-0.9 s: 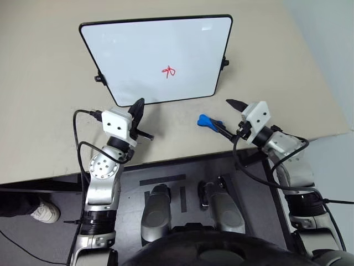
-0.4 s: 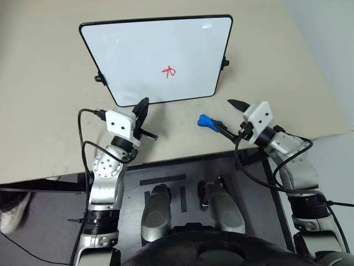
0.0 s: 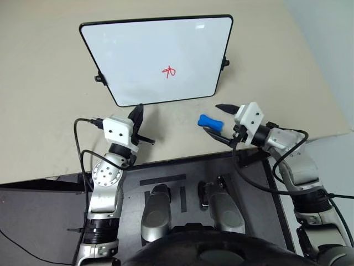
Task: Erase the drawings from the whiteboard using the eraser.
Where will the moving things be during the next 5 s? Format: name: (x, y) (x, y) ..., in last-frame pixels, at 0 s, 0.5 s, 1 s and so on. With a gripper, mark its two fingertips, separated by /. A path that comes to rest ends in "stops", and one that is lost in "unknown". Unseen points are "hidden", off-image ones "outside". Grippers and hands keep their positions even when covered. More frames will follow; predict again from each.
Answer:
blue bone-shaped eraser: (210, 122) (210, 122) (211, 121) (202, 106) (194, 90) (177, 81) (172, 70) (167, 69) (165, 80) (165, 76) (188, 101)
left gripper: (141, 104)/(143, 105) (138, 100)/(141, 102) (142, 99)/(144, 101) (142, 99)/(144, 101) (143, 98)/(145, 100) (144, 97)/(145, 100) stops
right gripper: (215, 105)/(203, 127) (210, 117)/(200, 139) (209, 120)/(202, 132) (200, 106)/(197, 114) (191, 92)/(191, 95) (176, 84)/(174, 87) (171, 74)/(169, 77) (166, 72)/(164, 75) (164, 82)/(162, 85) (164, 80)/(162, 82) (186, 103)/(185, 106)

